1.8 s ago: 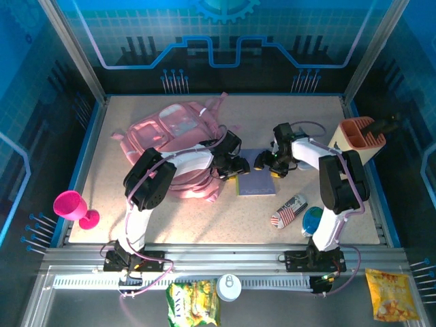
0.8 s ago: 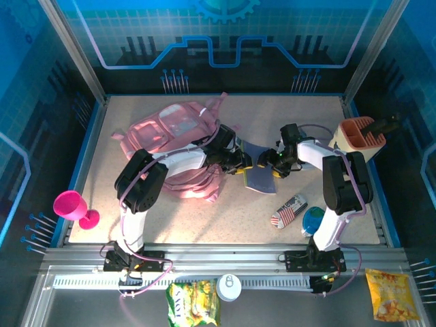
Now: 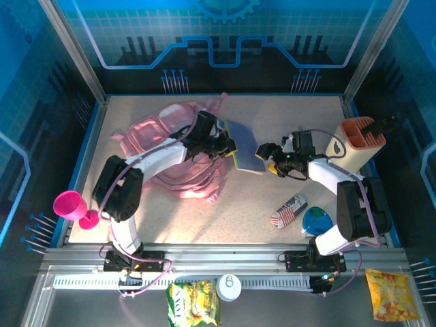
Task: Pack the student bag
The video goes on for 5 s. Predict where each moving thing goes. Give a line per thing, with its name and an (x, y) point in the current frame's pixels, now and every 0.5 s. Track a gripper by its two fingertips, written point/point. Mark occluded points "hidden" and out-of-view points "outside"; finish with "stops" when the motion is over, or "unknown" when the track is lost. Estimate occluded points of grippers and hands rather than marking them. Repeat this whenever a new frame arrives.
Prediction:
blue notebook: (245, 147) (224, 132) (219, 125) (220, 124) (228, 127) (244, 126) (248, 129) (249, 130) (252, 130) (245, 138) (230, 142)
pink backpack: (178, 149) (178, 149) (178, 149) (178, 149) (178, 149) (178, 149) (178, 149) (178, 149) (178, 149) (182, 148) (191, 146)
robot's left gripper: (236, 150)/(236, 150) (214, 136)/(214, 136) (215, 130)/(215, 130) (215, 131)/(215, 131) (209, 145)/(215, 136) (189, 153)/(206, 149) (191, 158)/(202, 162) (191, 158)/(200, 164) (194, 155)/(195, 155) (189, 132)/(189, 133) (200, 121)/(200, 121)
robot's right gripper: (257, 154)/(268, 166) (245, 140)/(251, 156) (232, 136)/(235, 151) (234, 134)/(235, 142) (237, 139)/(238, 139) (258, 134)/(258, 135) (259, 138)/(259, 139) (259, 139)/(259, 140) (262, 139)/(262, 140) (263, 144)/(263, 145) (240, 149)/(241, 150)

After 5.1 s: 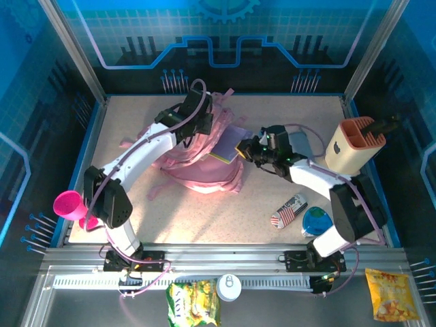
blue notebook: (227, 142) (206, 142) (206, 142) hidden hidden hidden hidden hidden hidden hidden hidden
pink backpack: (193, 145) (197, 144) (197, 144) (200, 143) (203, 142) (204, 141) (206, 139) (210, 136) (214, 133) (217, 131) (219, 131)
robot's left gripper: (201, 120)/(202, 120) (203, 118)/(204, 118) (206, 121)/(206, 121) (219, 126)/(232, 126) (175, 151)/(190, 143) (159, 178)/(168, 165) (170, 171)/(173, 166) (176, 166)/(176, 166) (193, 163)/(193, 163) (197, 161)/(197, 161) (198, 161)/(198, 160)
robot's right gripper: (237, 147)/(237, 148) (212, 139)/(214, 143) (227, 139)/(233, 151) (257, 133)/(269, 147) (258, 139)/(275, 153) (250, 140)/(267, 153) (237, 145)/(254, 156) (226, 147)/(240, 154) (239, 135)/(255, 141) (218, 164)/(233, 162) (209, 175)/(217, 173)

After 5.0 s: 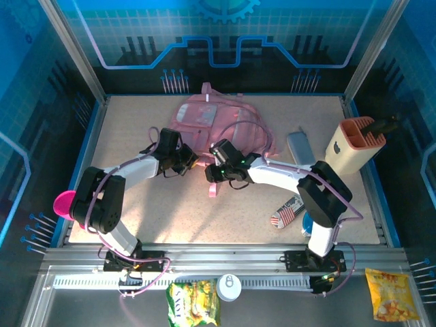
pink backpack: (219, 131) (220, 130) (220, 129) (221, 129) (221, 129) (221, 129) (219, 129) (218, 129) (213, 128) (199, 129) (192, 130)
robot's left gripper: (198, 161)/(198, 160) (198, 160)/(198, 160) (198, 159)/(198, 159) (198, 159)/(198, 159) (198, 159)/(198, 158) (198, 158)/(199, 158) (196, 157)/(196, 157) (195, 157)/(195, 157) (188, 155)/(188, 155) (170, 163)/(176, 151) (182, 170)/(185, 158)
robot's right gripper: (209, 175)/(216, 173) (206, 172)/(214, 170) (207, 169)/(213, 167) (206, 168)/(213, 167) (205, 167)/(212, 165) (210, 165)/(211, 164) (236, 167)/(238, 166) (232, 165)/(235, 165) (241, 163)/(242, 162) (208, 166)/(209, 166) (198, 169)/(198, 168)

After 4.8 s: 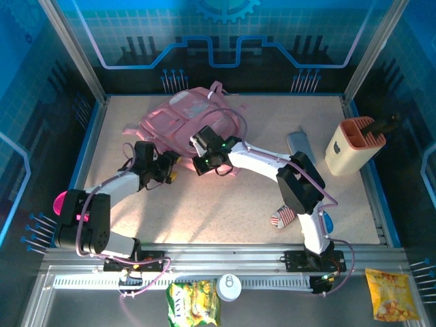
pink backpack: (192, 130) (192, 130) (193, 130) (193, 129) (193, 129) (193, 129) (196, 129) (203, 131) (211, 134) stops
robot's left gripper: (176, 172)/(180, 159) (185, 166)/(186, 160) (187, 163)/(188, 161) (187, 163)/(188, 161) (187, 162)/(188, 160) (188, 162)/(188, 161) (187, 162)/(188, 161) (193, 158)/(194, 156) (166, 154)/(170, 146) (176, 173)/(183, 159) (183, 175)/(187, 169)
robot's right gripper: (198, 168)/(198, 167) (200, 170)/(200, 169) (225, 166)/(226, 166) (222, 165)/(226, 163) (229, 162)/(229, 162) (236, 158)/(238, 157) (239, 159)/(240, 158) (242, 163)/(242, 163) (204, 178)/(204, 178) (196, 178)/(196, 178) (199, 178)/(199, 177)

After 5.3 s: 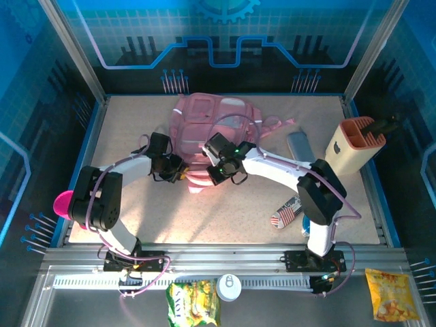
pink backpack: (213, 137) (213, 137) (213, 136) (212, 136) (211, 136) (209, 138) (208, 144) stops
robot's left gripper: (186, 173)/(187, 171) (186, 172)/(187, 170) (184, 170)/(186, 168) (183, 169)/(184, 167) (181, 168)/(182, 166) (177, 168)/(179, 166) (177, 183)/(183, 178) (192, 154)/(213, 159) (216, 154)/(227, 165) (216, 155)/(224, 163) (218, 154)/(218, 154)
robot's right gripper: (215, 177)/(216, 176) (237, 168)/(238, 168) (241, 164)/(242, 164) (221, 174)/(221, 173) (249, 162)/(250, 162) (257, 148)/(259, 147) (253, 141)/(265, 142) (249, 143)/(265, 148) (263, 142)/(279, 149) (263, 142)/(278, 149) (254, 140)/(267, 147)

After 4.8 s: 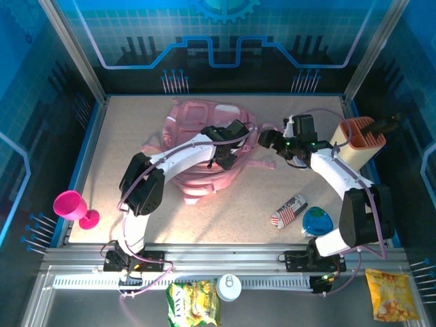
robot's left gripper: (220, 157)/(221, 159) (213, 150)/(213, 151) (207, 147)/(207, 147) (204, 145)/(205, 145) (201, 147)/(202, 147) (202, 147)/(202, 147) (202, 147)/(202, 147) (202, 147)/(202, 147) (203, 147)/(204, 147) stops
robot's right gripper: (260, 140)/(274, 148) (242, 130)/(253, 137) (231, 128)/(241, 135) (229, 137)/(235, 141) (230, 137)/(234, 138) (232, 142)/(236, 143) (230, 140)/(233, 140) (233, 142)/(234, 142) (236, 140)/(236, 140) (238, 142)/(239, 142) (235, 146)/(236, 146)

